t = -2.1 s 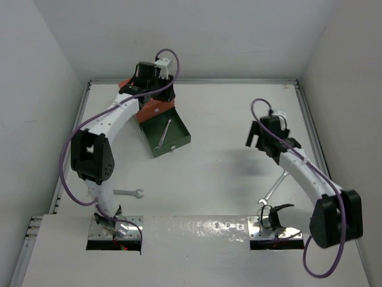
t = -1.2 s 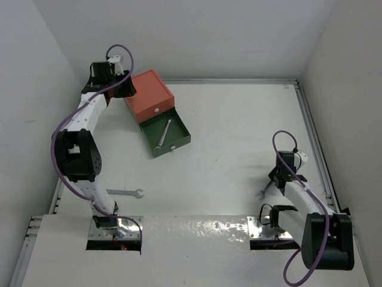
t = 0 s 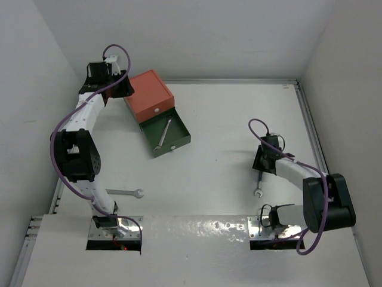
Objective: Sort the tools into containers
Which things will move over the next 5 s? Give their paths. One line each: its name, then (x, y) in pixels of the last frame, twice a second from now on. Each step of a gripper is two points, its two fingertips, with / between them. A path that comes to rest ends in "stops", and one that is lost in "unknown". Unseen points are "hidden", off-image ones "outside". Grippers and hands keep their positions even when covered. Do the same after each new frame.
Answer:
silver combination wrench: (260, 175) (260, 176) (260, 176) (258, 168) (235, 126) (179, 114) (161, 125) (161, 129) (164, 134) stops
robot's left gripper: (125, 91)/(134, 90) (127, 91)/(135, 90) (128, 93)/(136, 91) (128, 93)/(136, 92) (128, 94)/(136, 93) (129, 94)/(137, 92) (129, 93)/(137, 92) (129, 92)/(137, 92) (129, 92)/(137, 92) (119, 81)/(133, 89) (117, 179)/(119, 196)
robot's right gripper: (255, 168)/(262, 170) (256, 173)/(261, 175) (261, 177)/(262, 177) (258, 171)/(259, 171) (238, 120)/(239, 120) (166, 113)/(166, 112) (160, 124)/(160, 123) (158, 125)/(161, 118) (153, 117)/(158, 107) (158, 127)/(165, 115) (182, 146)/(190, 134)

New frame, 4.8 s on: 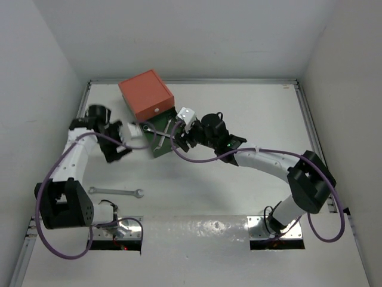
silver combination wrench: (116, 192) (116, 192) (118, 191) (126, 185) (131, 180) (141, 149) (161, 121) (164, 120) (164, 127) (164, 132) (164, 133)
robot's left gripper: (114, 141)/(120, 159) (117, 186)/(117, 205) (113, 193)/(113, 196) (126, 181)/(126, 184) (129, 178)/(129, 181) (138, 153)/(139, 156) (164, 117)/(166, 118) (163, 122)/(165, 123) (163, 126)/(165, 127) (164, 111)/(172, 114) (133, 63)/(141, 64)
robot's right gripper: (174, 139)/(182, 126) (189, 152)/(197, 139) (190, 153)/(198, 141) (191, 152)/(200, 140) (191, 152)/(199, 140) (194, 130)/(206, 123) (203, 130)/(217, 125) (207, 133)/(220, 128) (207, 134)/(221, 129) (205, 138)/(219, 132) (188, 147)/(191, 145)

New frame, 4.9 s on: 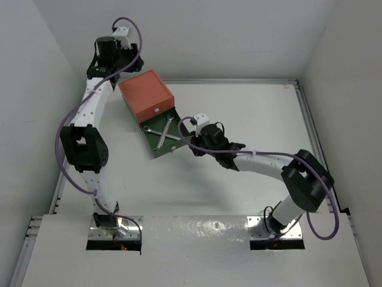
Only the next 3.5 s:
silver combination wrench: (164, 134) (164, 134) (160, 127) hidden hidden hidden hidden hidden
silver combination wrench: (164, 133) (164, 133) (160, 125) hidden hidden hidden hidden hidden
green drawer: (165, 132) (165, 132) (160, 126) (154, 116) (150, 109) stops
small silver wrench: (164, 133) (164, 133) (160, 126) hidden hidden hidden hidden hidden
robot's left gripper: (136, 61)/(144, 62) (131, 85)/(138, 86) (133, 86)/(139, 87) (133, 86)/(139, 87) (135, 85)/(141, 86) (135, 84)/(141, 85) (125, 74)/(134, 74) (70, 107)/(80, 103)
robot's right gripper: (190, 145)/(193, 144) (179, 153)/(180, 152) (171, 137)/(172, 137) (171, 125)/(172, 125) (167, 118)/(168, 118) (179, 122)/(179, 122) (232, 105)/(250, 106) (258, 129)/(278, 133)

